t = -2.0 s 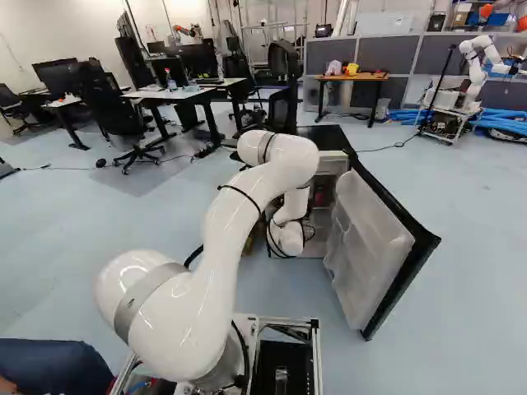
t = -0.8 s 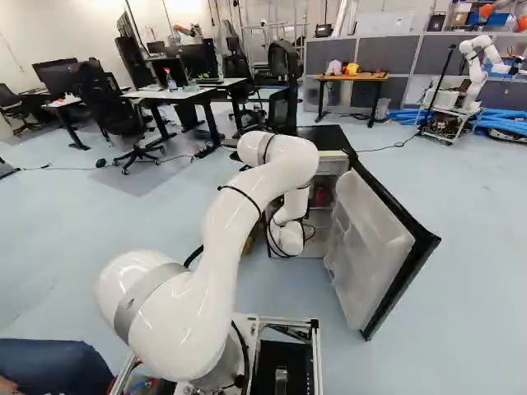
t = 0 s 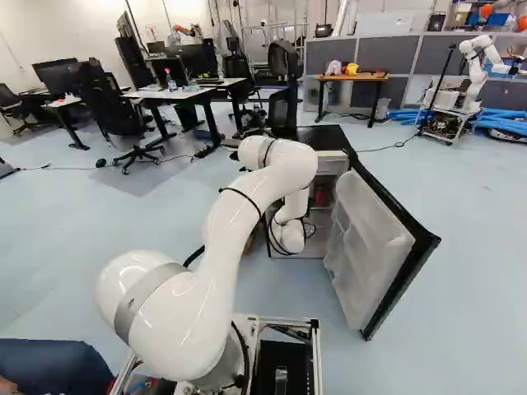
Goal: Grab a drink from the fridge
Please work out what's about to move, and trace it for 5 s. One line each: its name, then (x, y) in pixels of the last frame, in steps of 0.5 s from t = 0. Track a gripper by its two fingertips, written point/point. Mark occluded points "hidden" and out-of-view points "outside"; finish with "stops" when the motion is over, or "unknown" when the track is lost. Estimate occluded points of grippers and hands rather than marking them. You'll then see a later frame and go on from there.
black gripper with orange fingertips: (282, 202)/(302, 203) (282, 201)/(302, 202) (283, 200)/(303, 200) (283, 198)/(303, 199) (284, 197)/(303, 197) (285, 196)/(302, 197) (287, 196)/(299, 196) stops

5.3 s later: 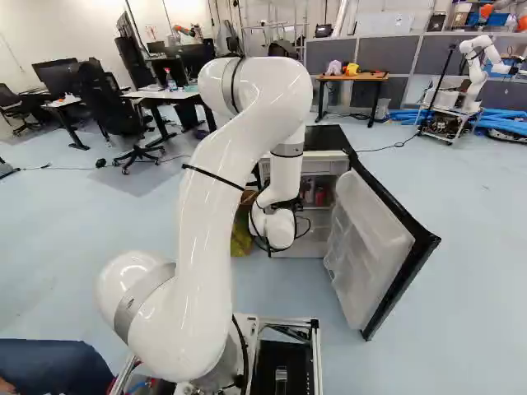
red soda can: hidden hidden (284, 194) (283, 191) (282, 183) (283, 173) (285, 164) (288, 154) (292, 146) (294, 140) (297, 138)
black gripper with orange fingertips: (282, 195)/(295, 195) (280, 195)/(293, 195) (278, 194)/(291, 194) (276, 190)/(290, 190) (275, 182)/(289, 182) (276, 171)/(290, 171) (278, 162)/(292, 162) (280, 152)/(294, 152) (284, 144)/(297, 144) (287, 138)/(300, 138) (290, 136)/(303, 136)

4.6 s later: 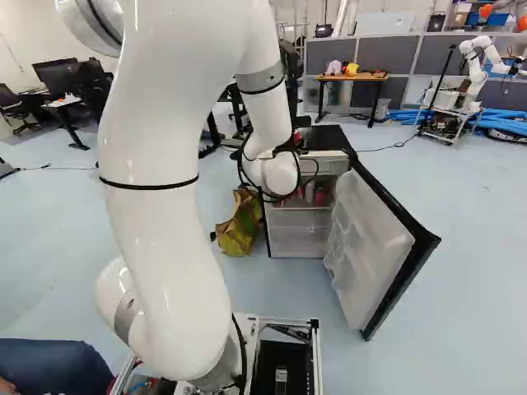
black gripper with orange fingertips: (287, 137)/(301, 137) (291, 136)/(303, 136) (293, 136)/(306, 136) (291, 137)/(310, 137) (286, 137)/(315, 138) (282, 138)/(317, 140) (282, 139)/(321, 142) (283, 141)/(327, 145) (292, 143)/(337, 148) (303, 145)/(352, 153) (321, 147)/(372, 158)

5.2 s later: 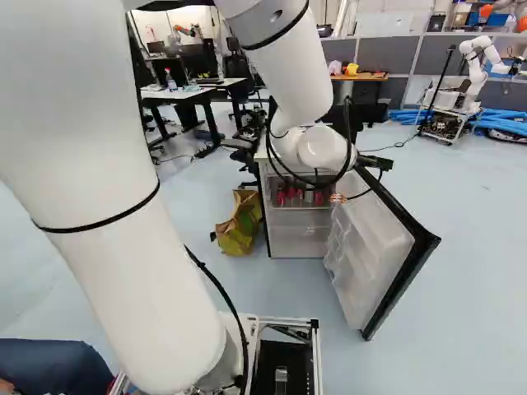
black gripper with orange fingertips: (329, 147)/(380, 160) (347, 150)/(399, 166) (366, 154)/(420, 174) (383, 162)/(429, 182) (387, 163)/(428, 187) (385, 162)/(420, 191) (387, 163)/(421, 191) (392, 168)/(424, 196) (398, 175)/(429, 204) (397, 182)/(426, 212) (396, 186)/(424, 217)

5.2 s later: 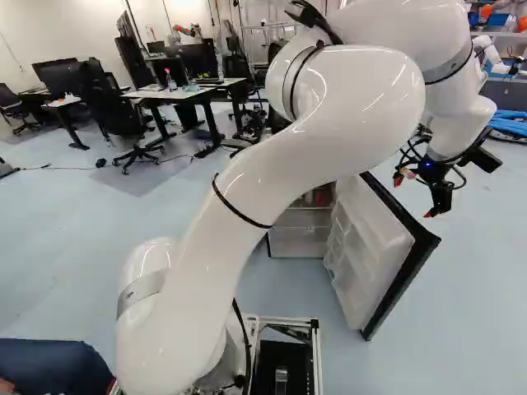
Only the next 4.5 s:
black fridge door with white lining: (378, 245) (378, 245) (378, 245) (375, 246) (367, 247) (359, 248) (349, 248) (336, 246) (325, 244) (316, 243)
black gripper with orange fingertips: (395, 187)/(423, 217) (393, 189)/(422, 219) (391, 192)/(420, 222) (388, 194)/(417, 225) (382, 197)/(411, 229) (376, 200)/(404, 233) (369, 203)/(396, 237) (358, 205)/(385, 239) (346, 206)/(373, 240) (333, 207)/(359, 241)

